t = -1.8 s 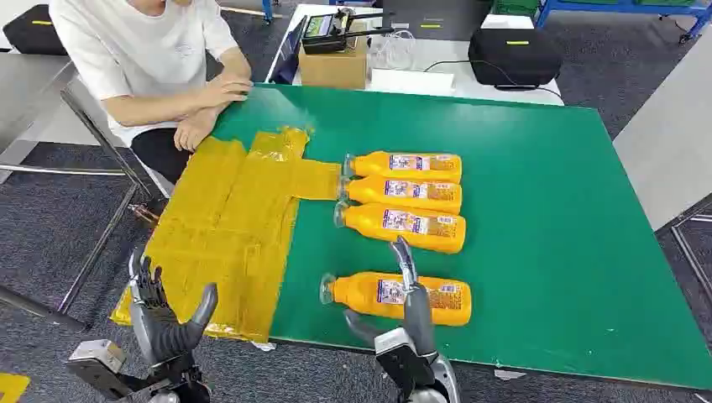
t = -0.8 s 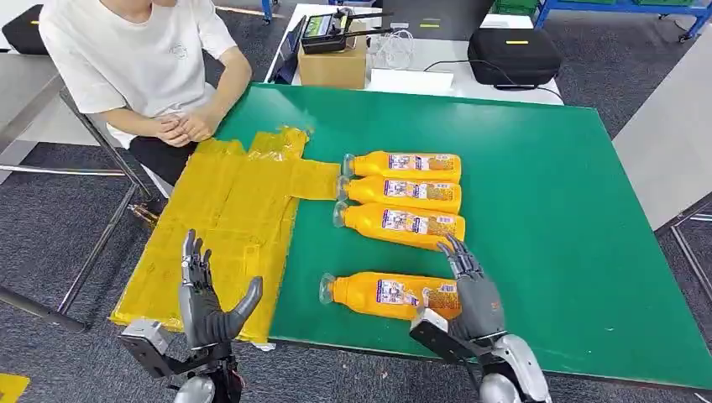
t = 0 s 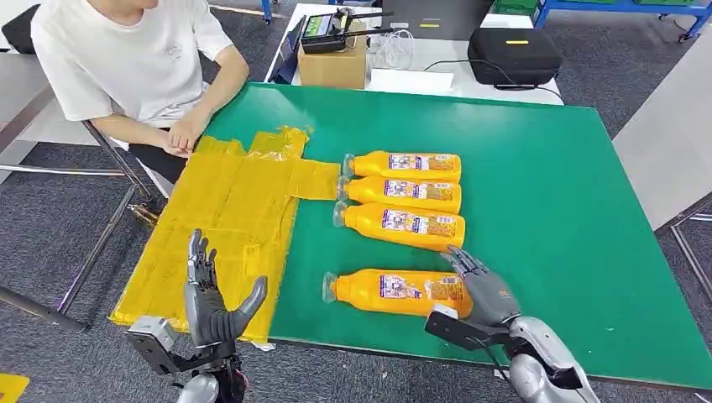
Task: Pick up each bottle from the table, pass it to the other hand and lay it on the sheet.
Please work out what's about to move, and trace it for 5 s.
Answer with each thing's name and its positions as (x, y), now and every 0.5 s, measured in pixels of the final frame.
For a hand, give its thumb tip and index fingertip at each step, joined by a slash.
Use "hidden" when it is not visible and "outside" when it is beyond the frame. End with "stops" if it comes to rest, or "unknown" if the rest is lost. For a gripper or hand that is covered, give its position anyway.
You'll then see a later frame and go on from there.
orange detergent bottle: (400, 293) (391, 288) (382, 283) (373, 278) (370, 273) (330, 285) (334, 276) (338, 238) (258, 274) (246, 283) (251, 279)
left robot hand: (263, 278)/(198, 230) (263, 277)/(199, 230) (264, 276)/(199, 229) (265, 275)/(200, 228) (258, 276)/(190, 230) (237, 282)/(164, 238) (214, 280)/(132, 238) (264, 312)/(210, 239) (289, 319)/(253, 230) (292, 316)/(263, 237) (290, 311)/(267, 248)
right robot hand: (436, 310)/(442, 254) (427, 304)/(430, 253) (418, 298)/(419, 252) (409, 292)/(407, 250) (409, 289)/(403, 249) (376, 314)/(368, 265) (371, 315)/(376, 260) (358, 294)/(380, 236) (308, 325)/(308, 257) (294, 334)/(282, 259) (291, 335)/(274, 255)
human hand on the left: (178, 138)/(189, 153) (179, 142)/(188, 156) (179, 145)/(186, 160) (180, 149)/(185, 164) (181, 150)/(185, 164) (181, 149)/(185, 163) (180, 148)/(183, 162) (177, 147)/(178, 161) (176, 146)/(177, 160) (182, 104)/(189, 116) (227, 69)/(239, 80)

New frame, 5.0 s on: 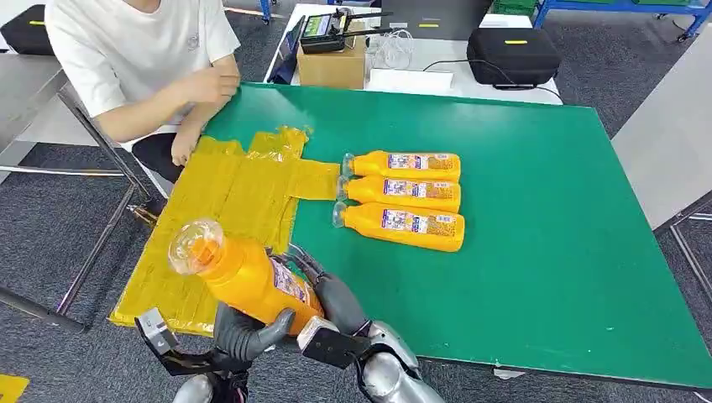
orange detergent bottle: (251, 279) (242, 279) (237, 277) (254, 268) (250, 263) (247, 258) (227, 166) stops
orange detergent bottle: (402, 227) (407, 244) (414, 264) (425, 293) (426, 295) (427, 297) (427, 299) (427, 299) (425, 297) (423, 285) (420, 272)
left robot hand: (290, 311)/(267, 248) (264, 309)/(250, 251) (247, 306)/(241, 252) (267, 292)/(265, 246) (238, 274)/(216, 220) (209, 257)/(167, 194) (154, 265)/(101, 193) (145, 282)/(82, 209) (151, 286)/(95, 209) (152, 284)/(89, 210) (152, 281)/(83, 211)
right robot hand: (291, 335)/(274, 255) (333, 310)/(327, 237) (363, 290)/(366, 222) (348, 288)/(343, 222) (347, 297)/(344, 228) (345, 305)/(346, 235) (372, 337)/(383, 269) (441, 342)/(444, 277) (441, 323)/(451, 262) (444, 311)/(447, 257) (447, 299)/(444, 253)
human hand on the left: (227, 69)/(239, 80) (321, 166)/(344, 171) (396, 239)/(429, 239) (398, 223)/(429, 217) (287, 222)/(305, 228) (176, 220)/(181, 238) (189, 146)/(191, 157) (194, 140)/(195, 157) (174, 156)/(176, 176) (170, 150)/(171, 167) (166, 144)/(167, 158)
human hand on the right: (175, 145)/(176, 164) (174, 139)/(170, 154) (173, 132)/(165, 144) (170, 127)/(161, 137) (172, 135)/(166, 147) (175, 143)/(171, 157) (176, 139)/(172, 153) (177, 137)/(174, 153) (174, 141)/(170, 157) stops

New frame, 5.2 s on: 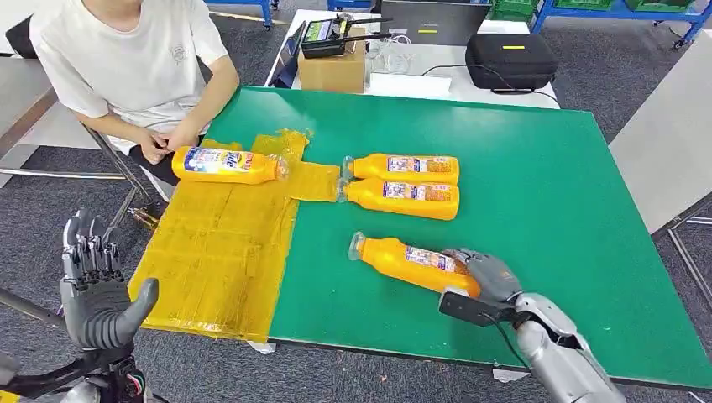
orange detergent bottle: (419, 267) (375, 244) (332, 239) (232, 274) (202, 282) (222, 271) (231, 264) (226, 263) (221, 242) (225, 238) (214, 212)
orange detergent bottle: (402, 197) (402, 197) (402, 197) (403, 201) (406, 226) (399, 271) (395, 298) stops
left robot hand: (152, 281)/(81, 212) (208, 300)/(155, 219) (247, 331)/(223, 228) (264, 324)/(249, 217) (264, 320)/(243, 213) (273, 307)/(251, 224) (265, 297)/(246, 233) (231, 289)/(221, 238) (228, 267)/(225, 215) (239, 268)/(229, 206) (245, 245)/(206, 189)
right robot hand: (448, 294)/(443, 252) (392, 295)/(406, 239) (360, 289)/(374, 225) (296, 314)/(290, 241) (268, 324)/(262, 248) (269, 331)/(270, 247) (281, 335)/(283, 246) (310, 335)/(305, 245) (316, 332)/(306, 242) (315, 326)/(304, 240) (329, 321)/(328, 239)
human hand on the left: (165, 141)/(165, 155) (161, 142)/(162, 155) (199, 126)/(204, 135) (334, 147)/(362, 140) (362, 205)/(396, 200) (295, 141)/(314, 148) (226, 103)/(237, 115) (156, 105)/(168, 111) (107, 125)/(116, 138) (170, 214)/(156, 249) (165, 191)/(161, 213)

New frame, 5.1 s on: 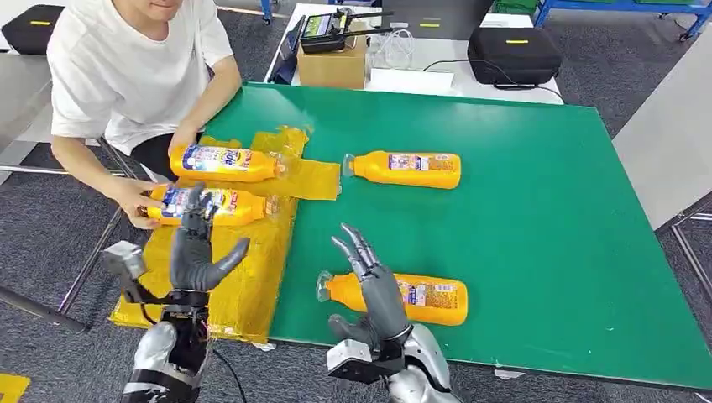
orange detergent bottle: (211, 207) (216, 199) (220, 191) stops
orange detergent bottle: (395, 297) (394, 296) (393, 295) (388, 280) (384, 270) (374, 274) (374, 236) (320, 227) (248, 255) (207, 274) (199, 268)
left robot hand: (246, 240)/(201, 186) (219, 252)/(168, 188) (192, 264)/(135, 189) (196, 265)/(137, 196) (202, 266)/(143, 200) (212, 271)/(155, 205) (259, 297)/(211, 220) (277, 319)/(237, 234) (275, 322)/(243, 232) (270, 317)/(246, 225) (248, 314)/(222, 241)
right robot hand: (332, 319)/(333, 238) (372, 319)/(379, 251) (412, 319)/(426, 264) (419, 310)/(420, 251) (417, 306)/(411, 257) (403, 308)/(401, 263) (391, 282)/(408, 239) (344, 280)/(364, 229) (295, 311)/(301, 247) (273, 340)/(269, 263) (274, 351)/(281, 268)
human hand on the left: (164, 187)/(162, 206) (159, 173)/(162, 192) (154, 159)/(161, 178) (163, 146)/(167, 172) (165, 144)/(168, 171) (166, 144)/(168, 170) (165, 141)/(167, 169) (165, 141)/(167, 169) (165, 141)/(167, 169) (165, 141)/(167, 169) (189, 138)/(194, 160)

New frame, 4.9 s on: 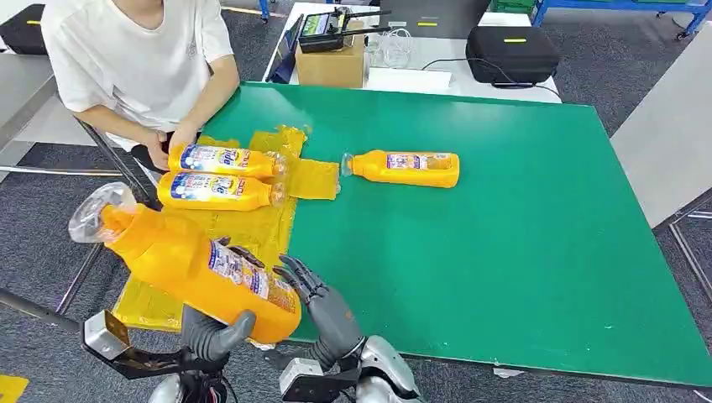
orange detergent bottle: (194, 267) (219, 271) (201, 274) (188, 269) (193, 261) (195, 261) (204, 242) (209, 219) stops
orange detergent bottle: (402, 169) (402, 169) (401, 197) (397, 261) (394, 296) (394, 298) (393, 298) (393, 294) (392, 286) (390, 278) (389, 267)
left robot hand: (249, 315)/(225, 238) (242, 311)/(211, 253) (207, 304)/(190, 253) (195, 296)/(188, 240) (210, 293)/(200, 226) (208, 277)/(166, 209) (180, 246)/(103, 190) (184, 252)/(107, 195) (195, 252)/(125, 192) (205, 252)/(139, 190) (211, 256)/(151, 190)
right robot hand: (266, 353)/(274, 268) (309, 343)/(313, 267) (337, 343)/(334, 268) (348, 341)/(342, 268) (356, 339)/(354, 270) (360, 344)/(367, 274) (388, 340)/(400, 270) (428, 320)/(434, 256) (428, 312)/(431, 251) (427, 305)/(424, 249) (424, 295)/(418, 249)
human hand on the left: (165, 140)/(167, 167) (285, 128)/(302, 130) (364, 180)/(395, 171) (369, 245)/(405, 234) (295, 194)/(320, 191) (176, 158)/(182, 173) (173, 230)/(171, 251) (169, 198)/(175, 221) (154, 162)/(158, 183) (155, 134)/(162, 156) (155, 144)/(160, 165)

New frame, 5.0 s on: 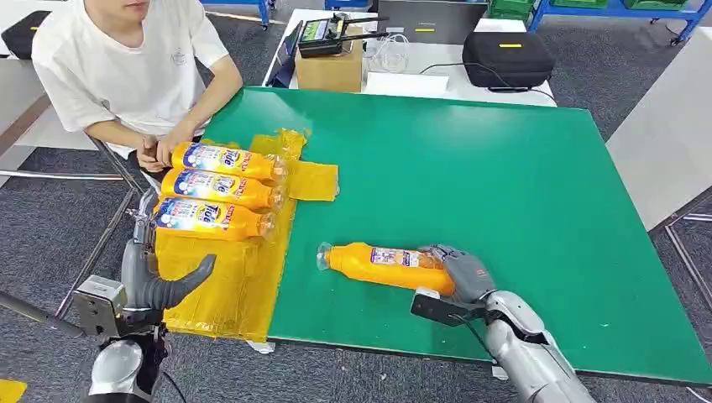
orange detergent bottle: (389, 267) (372, 275) (379, 226) (267, 258) (235, 268) (219, 248) (235, 252) (257, 263) (279, 274) (274, 273) (270, 279)
left robot hand: (211, 256)/(151, 190) (237, 283)/(185, 212) (268, 289)/(217, 228) (300, 317)/(265, 243) (296, 309)/(266, 226) (267, 288)/(238, 232) (264, 286)/(244, 237) (268, 290)/(260, 242) (272, 294)/(276, 246) (259, 294)/(280, 240) (251, 301)/(277, 235)
right robot hand: (424, 295)/(418, 249) (406, 312)/(408, 263) (398, 281)/(421, 230) (314, 312)/(325, 247) (293, 329)/(295, 256) (296, 341)/(313, 259) (327, 337)/(344, 257) (364, 330)/(375, 255) (400, 322)/(407, 252) (410, 318)/(415, 254) (412, 315)/(418, 252)

